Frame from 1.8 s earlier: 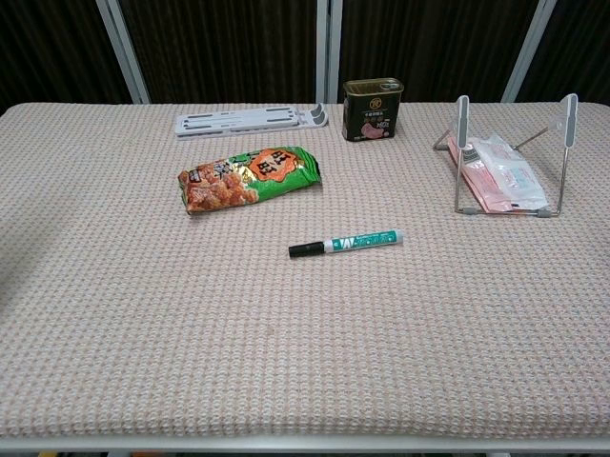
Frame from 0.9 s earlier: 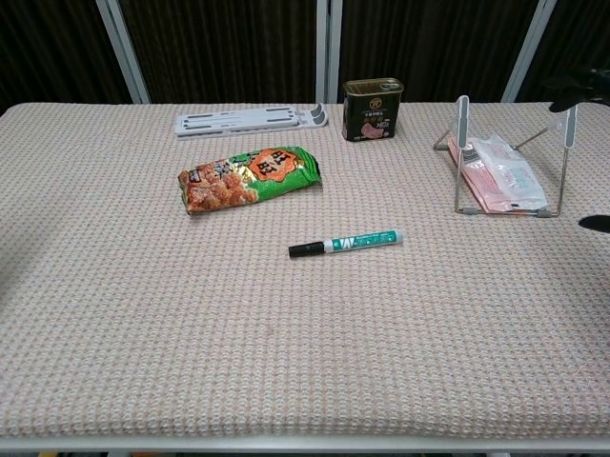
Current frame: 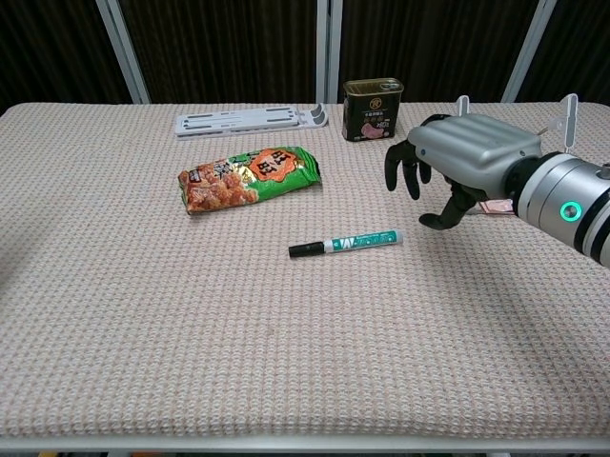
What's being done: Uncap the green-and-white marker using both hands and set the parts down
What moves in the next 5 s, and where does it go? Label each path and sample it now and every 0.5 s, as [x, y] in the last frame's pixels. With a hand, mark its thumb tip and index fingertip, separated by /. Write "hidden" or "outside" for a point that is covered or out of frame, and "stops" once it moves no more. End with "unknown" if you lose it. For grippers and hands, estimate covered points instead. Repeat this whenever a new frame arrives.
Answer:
green-and-white marker: [356, 242] [356, 242] [356, 242] [356, 242] [357, 245] [367, 232] [384, 179] [370, 131] [339, 114] [319, 126] [302, 115]
black marker cap: [307, 249] [307, 249] [306, 248] [306, 248] [309, 253] [317, 241] [330, 182] [314, 129] [282, 112] [264, 125] [247, 110]
left robot hand: outside outside outside outside outside outside outside outside [116, 147]/[125, 82] [167, 141]/[175, 82] [193, 143]/[193, 95]
right robot hand: [420, 219]/[391, 189] [401, 234]/[375, 209] [389, 247]/[367, 226] [385, 252]/[365, 232] [384, 252]/[367, 236] [391, 238]/[375, 222] [408, 189]/[394, 170] [400, 146]/[385, 122] [369, 132]/[356, 106] [348, 141]/[335, 117] [330, 134]/[318, 109]

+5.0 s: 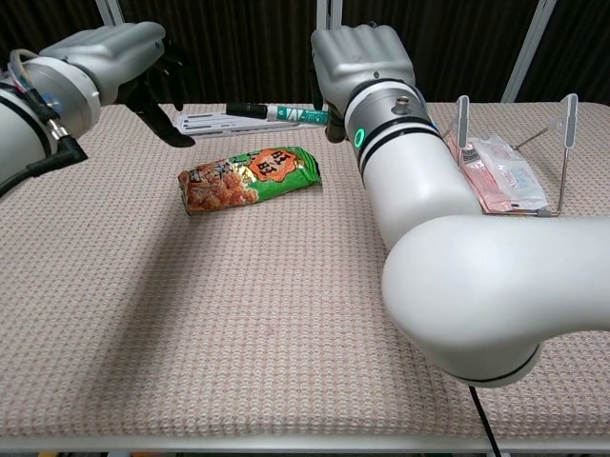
green-and-white marker: [302, 115] [297, 123] [291, 124] [284, 126] [281, 129] [281, 133] [280, 137] [277, 138] [285, 136] [334, 141] [442, 173]
black marker cap: [247, 110] [243, 121] [237, 123] [231, 126] [228, 129] [228, 133] [227, 138] [225, 138] [213, 131] [168, 132] [114, 183]
left robot hand: [193, 143]/[193, 95] [211, 132]/[208, 97] [220, 138]/[217, 105] [224, 142]/[221, 111] [222, 146]/[218, 119] [223, 150]/[219, 128] [224, 150]/[219, 131] [225, 147]/[219, 129] [213, 140]/[205, 124] [168, 142]/[159, 127] [113, 191]/[105, 174]
right robot hand: [330, 134]/[318, 109] [325, 140]/[314, 115] [318, 142]/[306, 116] [311, 144]/[299, 118] [308, 146]/[296, 121] [308, 149]/[297, 124] [306, 154]/[295, 129] [304, 155]/[293, 130] [313, 153]/[302, 129] [363, 159]/[352, 134] [467, 190]/[457, 166]

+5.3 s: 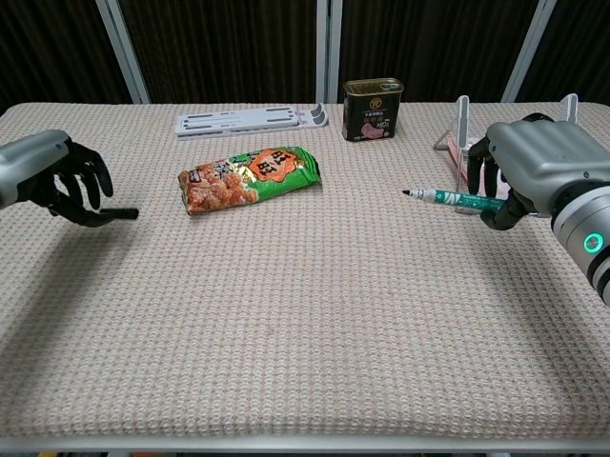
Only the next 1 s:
green-and-white marker: [459, 200] [451, 214] [453, 213]
black marker cap: [119, 213] [123, 232] [123, 232]
left robot hand: [111, 218]/[110, 194] [99, 224]/[102, 169] [21, 244]/[35, 157]
right robot hand: [483, 216]/[474, 192] [485, 225]/[463, 163] [608, 233]/[579, 131]

